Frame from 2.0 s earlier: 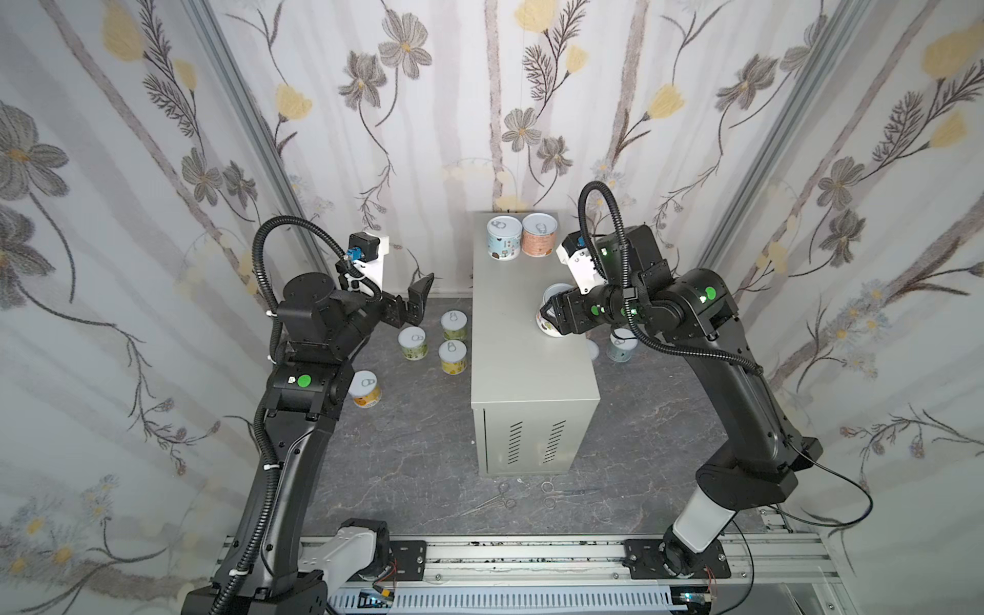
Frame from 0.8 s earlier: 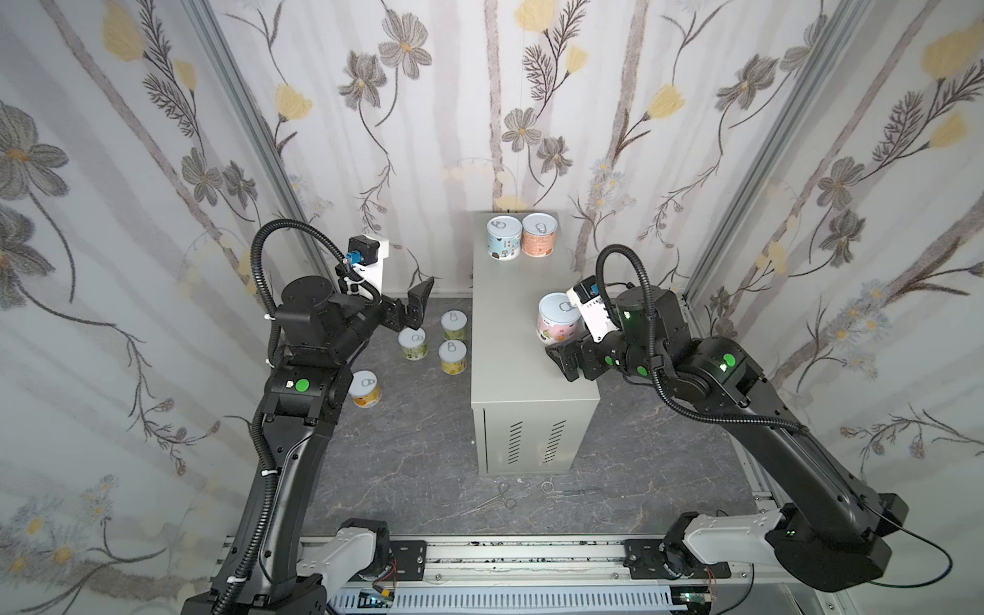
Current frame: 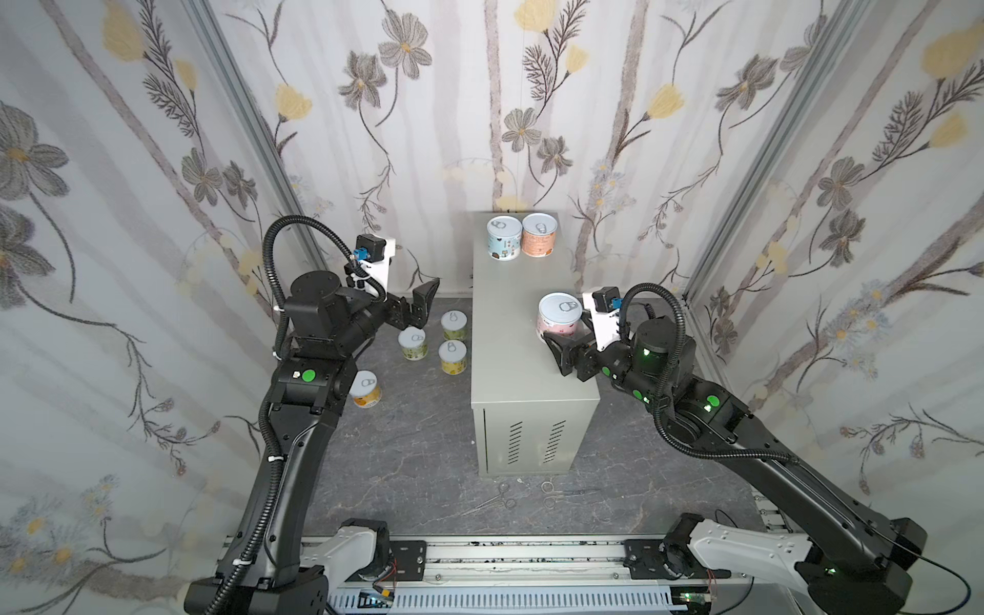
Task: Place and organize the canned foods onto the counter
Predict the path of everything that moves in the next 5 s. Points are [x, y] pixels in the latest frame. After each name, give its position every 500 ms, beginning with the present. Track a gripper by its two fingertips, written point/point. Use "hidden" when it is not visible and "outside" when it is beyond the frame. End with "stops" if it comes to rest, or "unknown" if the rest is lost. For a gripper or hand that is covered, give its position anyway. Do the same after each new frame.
pink-label can: [560, 317] [561, 303] [552, 281] [547, 269] [544, 263] [544, 263] [543, 263] [542, 261] stops
robot's right gripper: [545, 335]/[580, 316] [546, 314]/[574, 301] [537, 292]/[564, 280] [534, 279]/[561, 267] [530, 273]/[557, 261] [526, 273]/[558, 258] [528, 272]/[557, 259] [528, 269]/[556, 256] stops

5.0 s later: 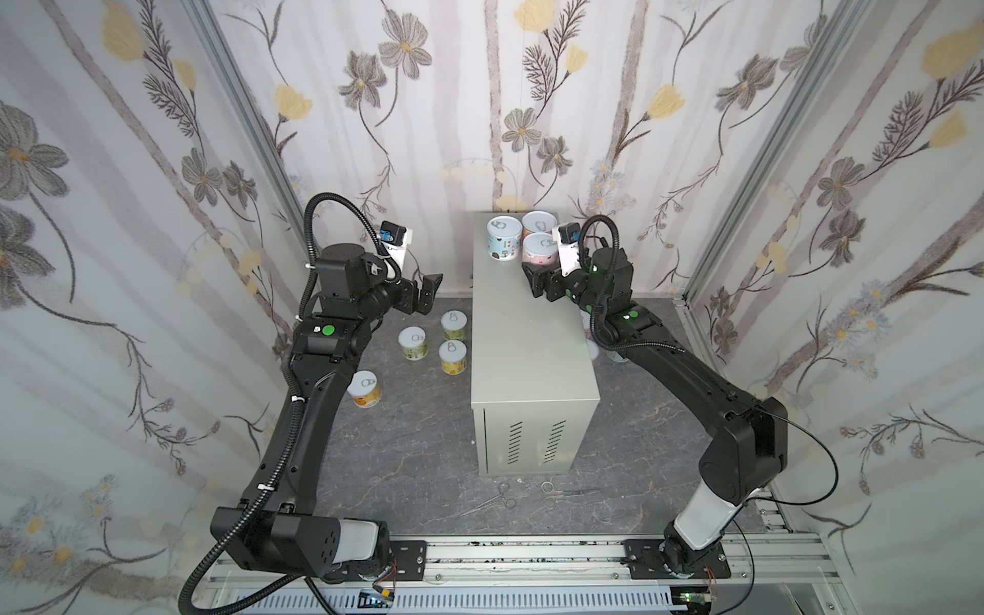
yellow-orange label can: [364, 389] [364, 389] [364, 389] [364, 389] [364, 389] [364, 389] [364, 389] [364, 389] [364, 385] [369, 356] [397, 296]
robot's left gripper: [398, 259]/[441, 277] [398, 298]/[439, 310] [366, 350]/[405, 344] [345, 364]/[382, 351] [346, 379]/[382, 368] [348, 400]/[384, 388] [347, 396]/[380, 384] [350, 395]/[381, 385] [353, 393]/[380, 385] [355, 353]/[384, 347] [386, 294]/[418, 293]
robot's right gripper: [523, 265]/[557, 249] [523, 269]/[558, 251] [541, 282]/[578, 262] [567, 310]/[606, 289] [580, 324]/[618, 307] [580, 322]/[618, 305] [581, 323]/[619, 305] [581, 320]/[619, 303] [582, 319]/[621, 302] [587, 314]/[626, 294] [571, 287]/[605, 258]

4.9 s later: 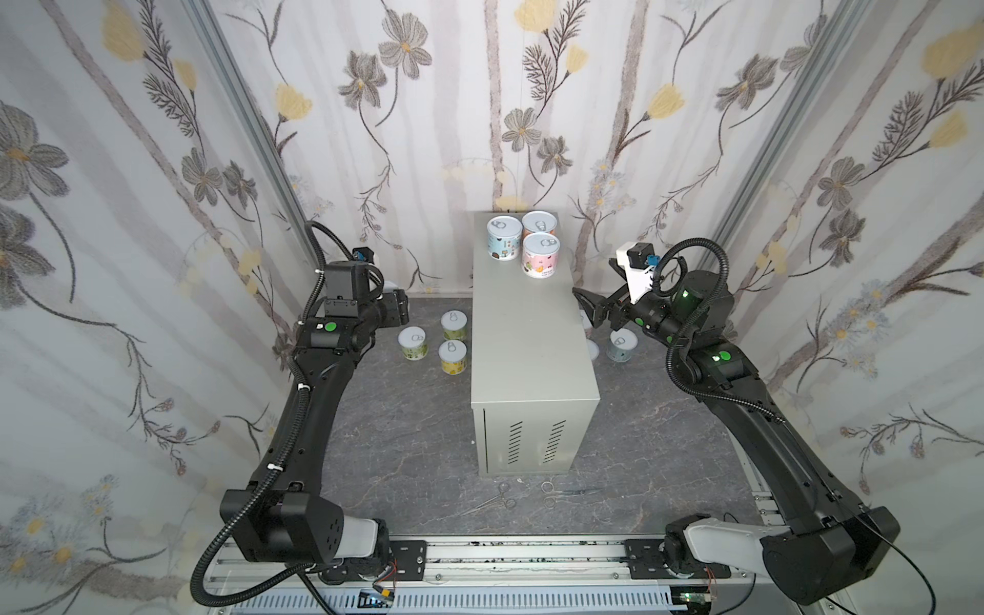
yellow-orange label can: [386, 304] [435, 275] [467, 278] [494, 281] [499, 280] [500, 280] [500, 280] [500, 280] [499, 277] [499, 272] [501, 267]
robot's left gripper: [374, 303]/[407, 300] [435, 269]/[468, 273] [471, 268]/[504, 279] [481, 275]/[513, 289] [486, 273]/[519, 288] [482, 263]/[524, 283] [457, 281]/[499, 305] [466, 276]/[503, 299] [475, 275]/[508, 295] [479, 266]/[509, 284] [487, 259]/[514, 276]
robot's right gripper: [574, 289]/[609, 262] [565, 280]/[598, 251] [562, 282]/[595, 254] [563, 284]/[596, 256] [563, 287]/[596, 260] [560, 284]/[592, 257] [550, 279]/[581, 254] [544, 275]/[576, 253] stops

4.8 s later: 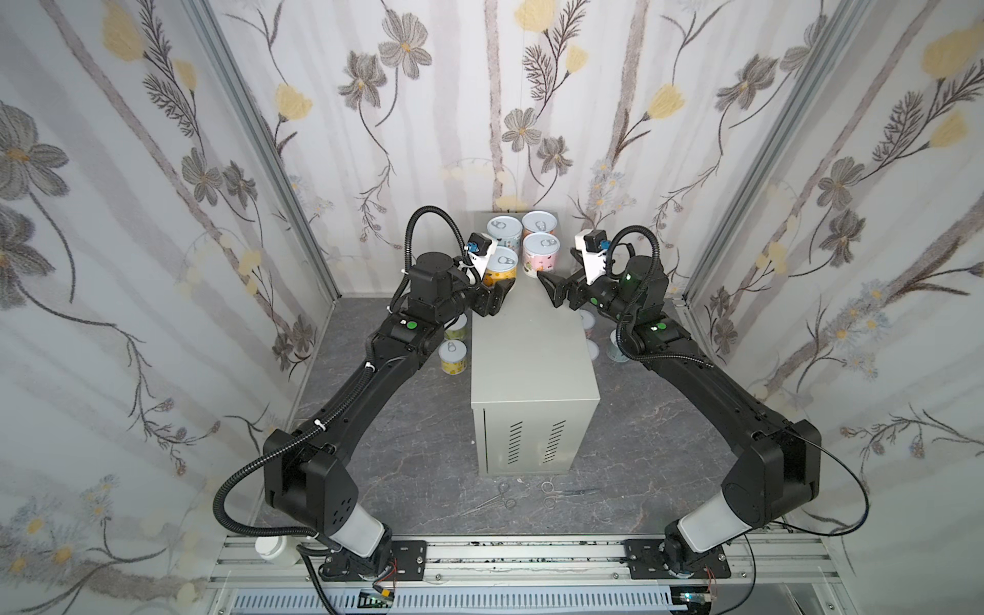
robot's left gripper: [485, 262]/[512, 280] [489, 256]/[515, 273] [491, 252]/[517, 268] [490, 250]/[516, 266] [491, 248]/[517, 264] [492, 248]/[518, 265] [492, 249]/[519, 266] [493, 249]/[520, 267] [487, 246]/[520, 268] [474, 247]/[511, 272] [452, 251]/[494, 277]
robot's right gripper: [539, 272]/[571, 251] [539, 272]/[571, 251] [538, 272]/[569, 250] [537, 271]/[569, 250] [538, 270]/[569, 248] [539, 269]/[570, 248] [539, 268]/[570, 248] [539, 267]/[569, 248] [540, 268]/[573, 247] [576, 277]/[615, 256] [647, 298]/[688, 304]

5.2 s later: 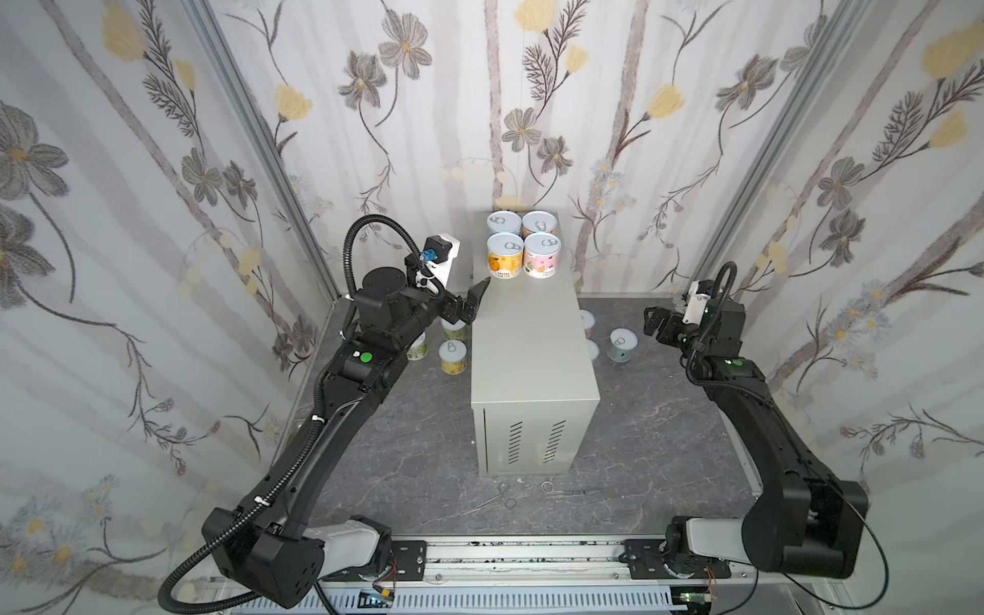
light blue can: [623, 344] [623, 344] [623, 344] [623, 344] [623, 344] [623, 344] [626, 340] [640, 332] [649, 324] [638, 318] [593, 309]
robot's left gripper: [444, 254]/[487, 279] [433, 270]/[476, 292] [434, 273]/[476, 294] [434, 276]/[477, 297] [435, 276]/[477, 298] [436, 276]/[478, 298] [436, 272]/[478, 294] [435, 270]/[477, 293] [434, 273]/[477, 296] [431, 275]/[474, 299] [427, 280]/[471, 304]
robot's right gripper: [645, 310]/[681, 321] [623, 321]/[651, 334] [608, 325]/[636, 337] [602, 336]/[633, 343] [603, 341]/[634, 345] [606, 343]/[632, 346] [608, 342]/[633, 345] [626, 326]/[654, 329] [646, 327]/[679, 327] [629, 319]/[662, 313] [572, 321]/[604, 305]

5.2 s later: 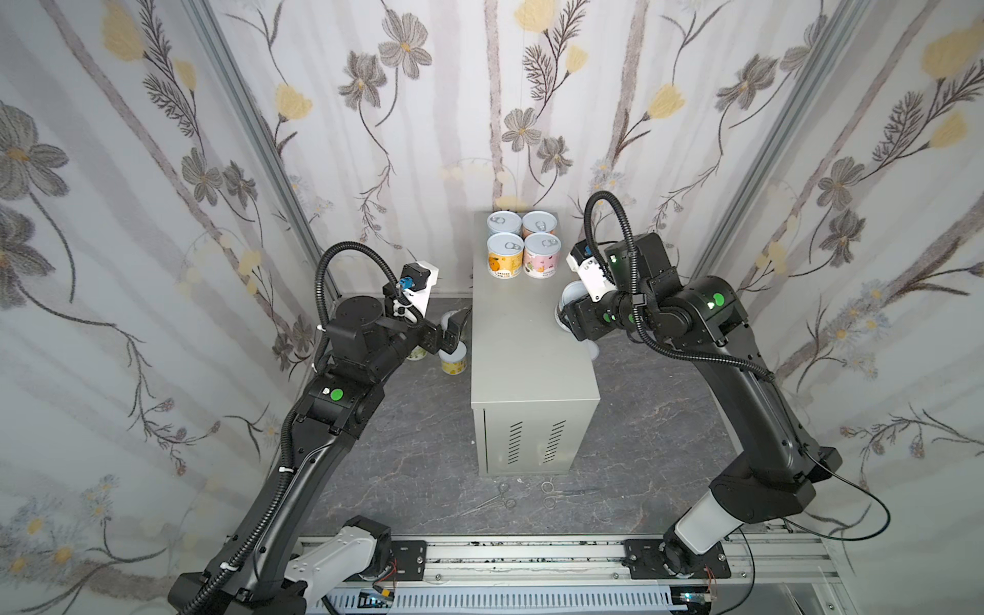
light blue can: [578, 306] [564, 299] [555, 296] [555, 297] [555, 297] [555, 297] [556, 295] [555, 291] [551, 286] stops
robot's right gripper: [563, 316]/[594, 299] [543, 305]/[573, 288] [538, 307]/[569, 289] [539, 314]/[578, 292] [558, 337]/[593, 317] [553, 330]/[585, 311] [546, 319]/[577, 302] [546, 307]/[575, 292] [542, 301]/[568, 288] stops

